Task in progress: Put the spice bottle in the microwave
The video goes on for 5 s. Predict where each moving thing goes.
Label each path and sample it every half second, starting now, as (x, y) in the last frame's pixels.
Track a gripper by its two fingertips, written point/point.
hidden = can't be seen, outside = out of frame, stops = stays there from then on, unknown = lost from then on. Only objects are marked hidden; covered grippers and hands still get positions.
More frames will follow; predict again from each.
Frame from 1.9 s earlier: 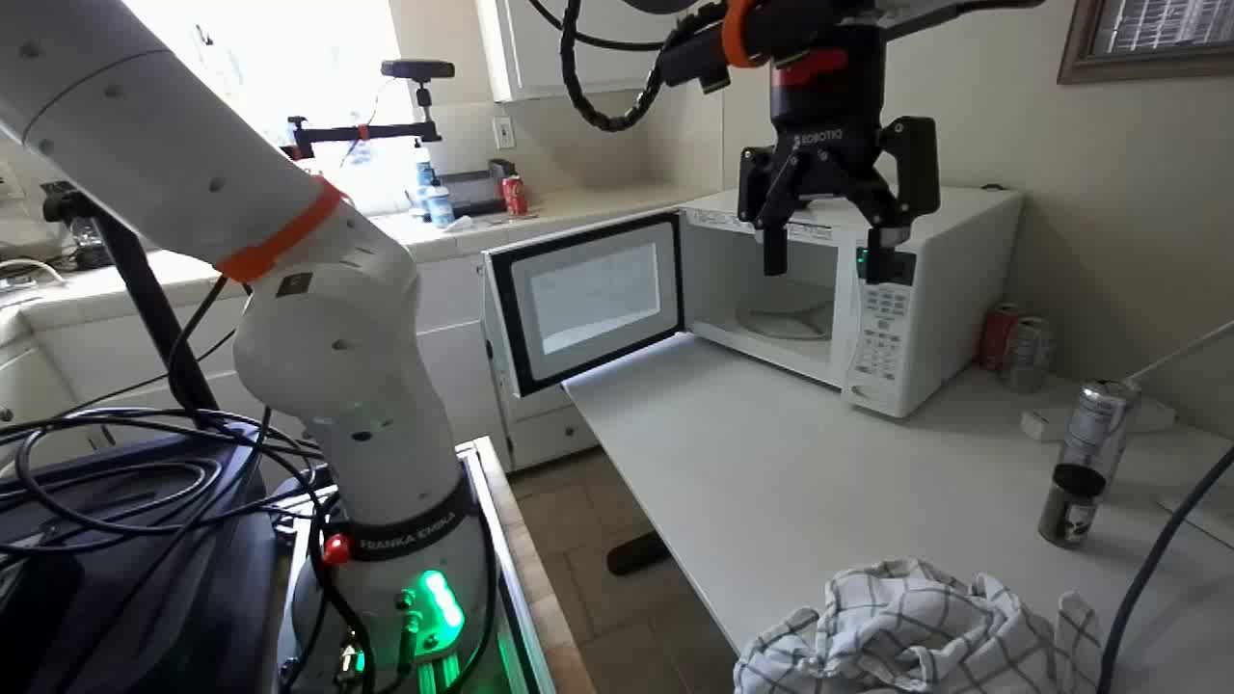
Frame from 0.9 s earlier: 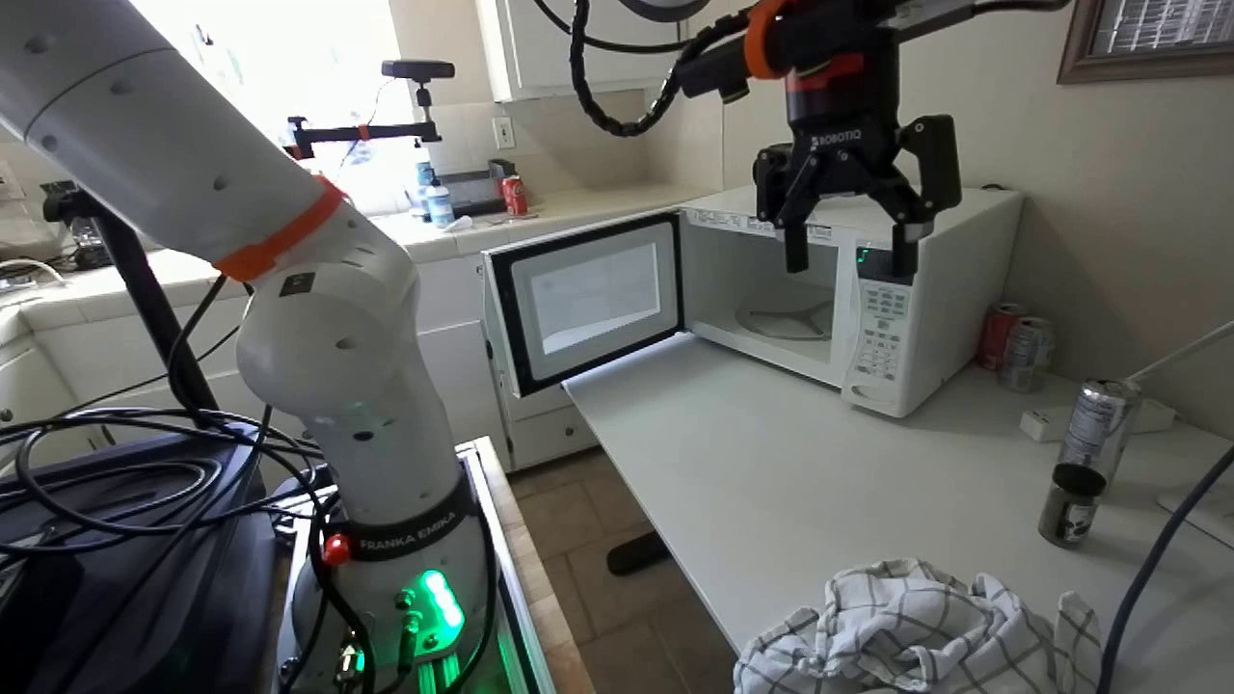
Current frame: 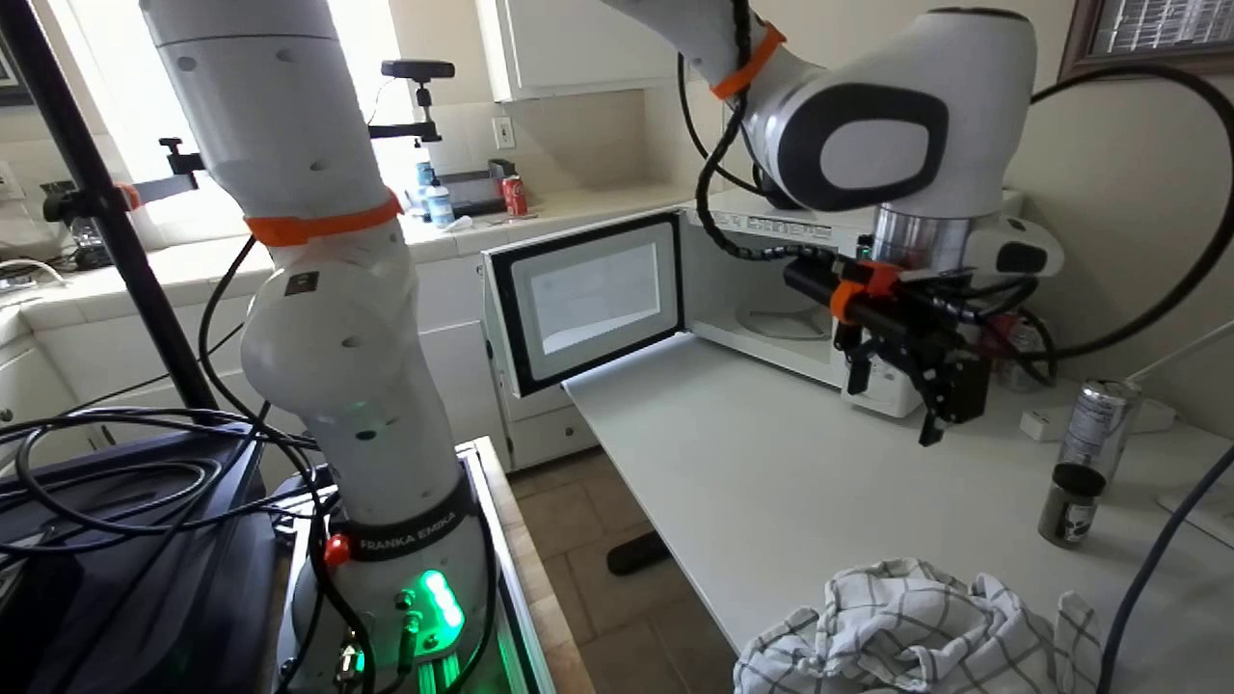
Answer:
spice bottle with black lid: (1070, 505) (1070, 505) (1070, 505) (1070, 505) (1070, 505) (1070, 505) (1070, 505) (1070, 505) (1065, 500) (1047, 479) (978, 406)
gripper: (928, 441)/(859, 395) (1020, 461)/(951, 414) (1041, 452)/(972, 404) (1036, 459)/(972, 413) (1054, 501)/(996, 452) (1064, 514)/(1014, 465) (1071, 510)/(1026, 463) (1075, 516)/(1033, 469) (1089, 518)/(1056, 480) (1075, 501)/(1053, 477) (998, 406)/(970, 388)

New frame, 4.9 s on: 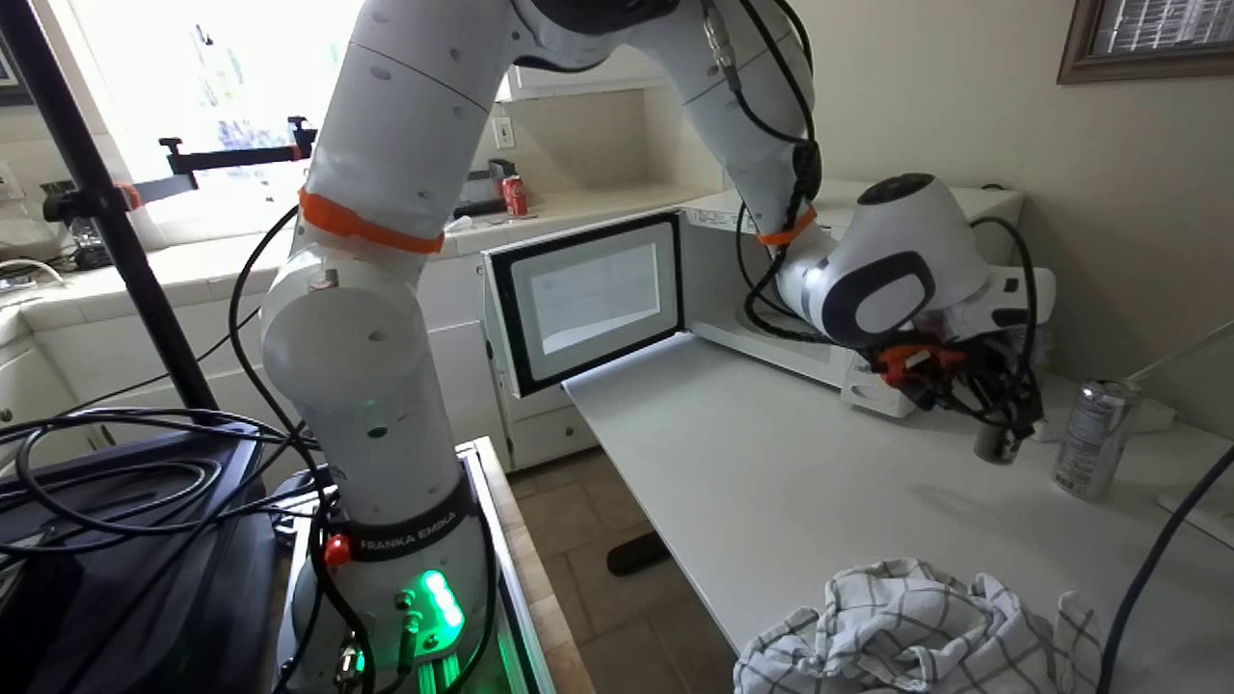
spice bottle with black lid: (1005, 426) (906, 354) (848, 338) (787, 319) (742, 286) (745, 295) (754, 303) (762, 294) (766, 289) stops
gripper: (1024, 434)/(997, 415) (931, 355)/(904, 341) (913, 352)/(886, 338) (800, 325)/(778, 314) (752, 283)/(730, 279) (752, 296)/(729, 294) (771, 300)/(748, 300) (773, 297)/(750, 296) (772, 282)/(751, 280) (782, 292)/(762, 291) (783, 291)/(763, 289)

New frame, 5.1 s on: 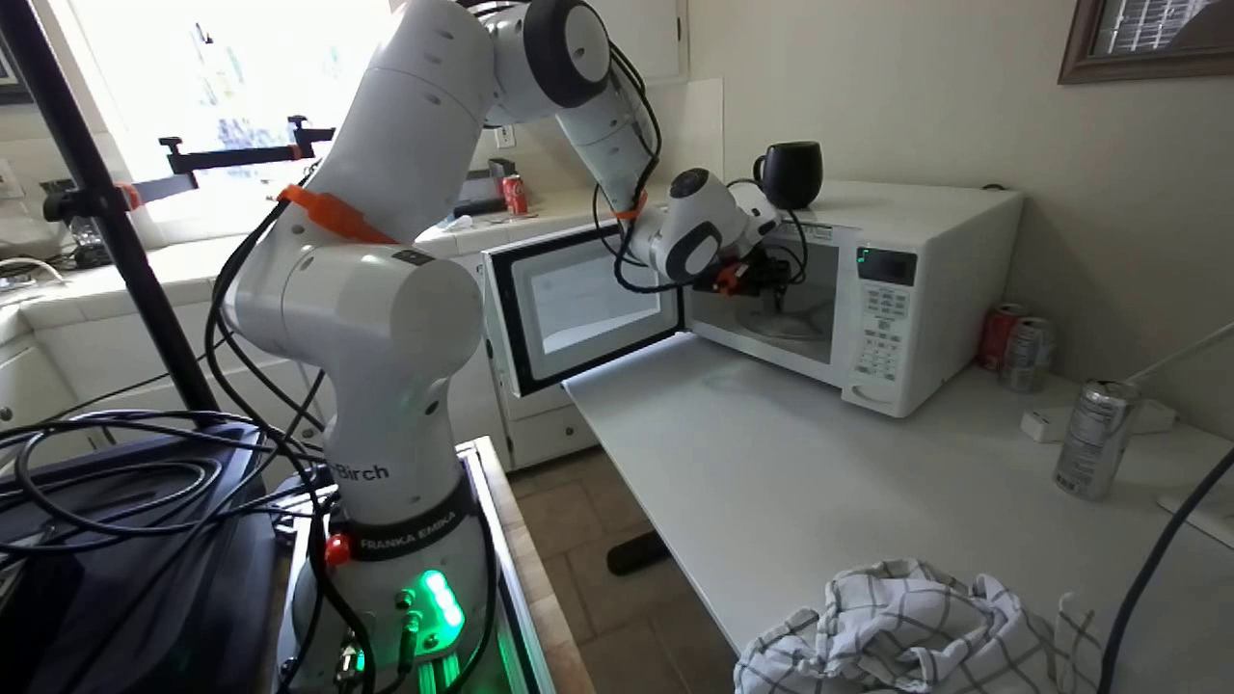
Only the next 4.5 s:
gripper: (782, 289)/(763, 288) (777, 301)/(758, 299) (785, 311)/(766, 309) (788, 290)/(770, 287) (784, 301)/(766, 299) (788, 302)/(770, 300) (795, 301)/(760, 297) (780, 312)/(743, 307) (756, 324)/(716, 314) (747, 339)/(702, 326)

